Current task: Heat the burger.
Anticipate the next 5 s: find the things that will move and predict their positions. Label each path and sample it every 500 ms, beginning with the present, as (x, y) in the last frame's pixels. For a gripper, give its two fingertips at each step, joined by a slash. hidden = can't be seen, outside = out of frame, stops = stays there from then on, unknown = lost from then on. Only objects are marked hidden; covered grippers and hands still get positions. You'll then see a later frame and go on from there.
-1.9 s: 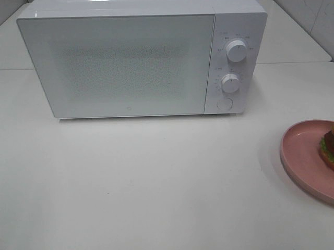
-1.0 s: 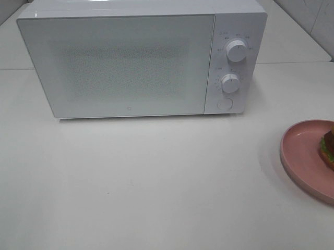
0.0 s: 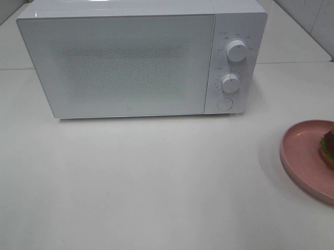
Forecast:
right gripper: outside (312, 82)/(315, 69) (307, 77)/(313, 66) (282, 103)/(288, 97) (259, 111)/(263, 106) (236, 120)/(237, 115) (228, 115)/(228, 111) (230, 105)/(230, 101) (224, 107)/(224, 103) (222, 108)/(222, 104) (221, 107)/(221, 103)

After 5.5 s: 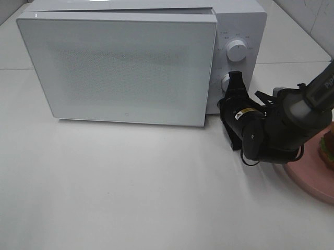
white microwave door: (122, 69) (102, 97) (89, 111) (86, 114) stops
right gripper: (219, 106)/(220, 102) (219, 106)/(220, 102) (222, 104)/(222, 100) (223, 112)/(224, 108) (231, 130)/(232, 124) (247, 153)/(247, 144) (266, 168)/(276, 160) (289, 167)/(306, 159) (287, 171)/(305, 161) (275, 180)/(292, 169) (283, 180)/(295, 171)

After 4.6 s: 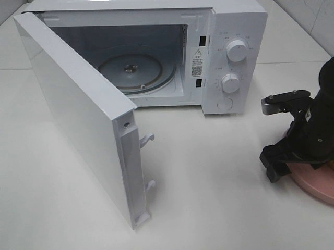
pink plate: (330, 161) (331, 161) (332, 158) (332, 157) (332, 163) (333, 154) (333, 146) (332, 153) (317, 144) (274, 138) (239, 129)
burger: (333, 146) (333, 146) (333, 145) hidden hidden hidden hidden hidden (317, 114) (263, 104) (226, 96)
right gripper: (273, 182)/(290, 171) (286, 180)/(296, 171) (292, 175)/(300, 168) (297, 177)/(304, 169) (299, 187)/(306, 180) (308, 183)/(314, 176) (319, 181)/(323, 172) (331, 197)/(333, 187) (324, 182)/(325, 172) (304, 168)/(302, 157) (272, 163)/(274, 154)

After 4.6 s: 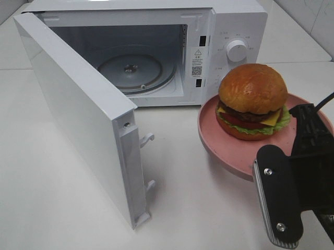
pink plate: (265, 136) (233, 127) (201, 123) (179, 124) (169, 105) (155, 99) (147, 96) (139, 91) (139, 80) (140, 74) (139, 71)
burger: (253, 102) (220, 95) (186, 93) (165, 96) (158, 79) (144, 76) (136, 75) (128, 73) (127, 61) (130, 56) (131, 53)
right gripper: (300, 166)/(297, 154) (266, 163)/(268, 154) (232, 163)/(240, 156) (212, 161)/(219, 154) (201, 138)/(205, 130) (187, 128)/(190, 120) (176, 121)/(179, 114) (166, 113)/(169, 107) (159, 101)/(161, 95) (157, 95)/(159, 88) (155, 92)/(156, 85)

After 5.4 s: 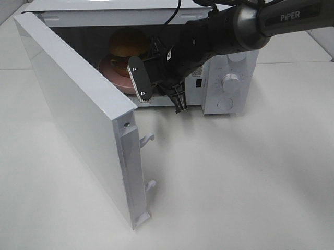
right gripper: (155, 91)/(156, 84) (154, 97)/(153, 78) (164, 104)/(162, 82) (178, 110)/(177, 87) (193, 116)/(194, 90) outside outside outside outside outside outside

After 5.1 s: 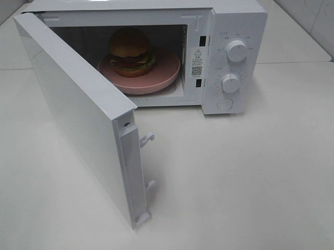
white microwave door: (86, 114) (86, 114) (86, 114) (86, 114) (86, 114) (86, 114) (86, 114) (86, 114) (92, 109) (119, 85) (122, 68)
left gripper: outside outside outside outside outside outside outside (9, 79)/(14, 96) (43, 78)/(47, 94) (76, 71)/(81, 90) (108, 61)/(118, 78)

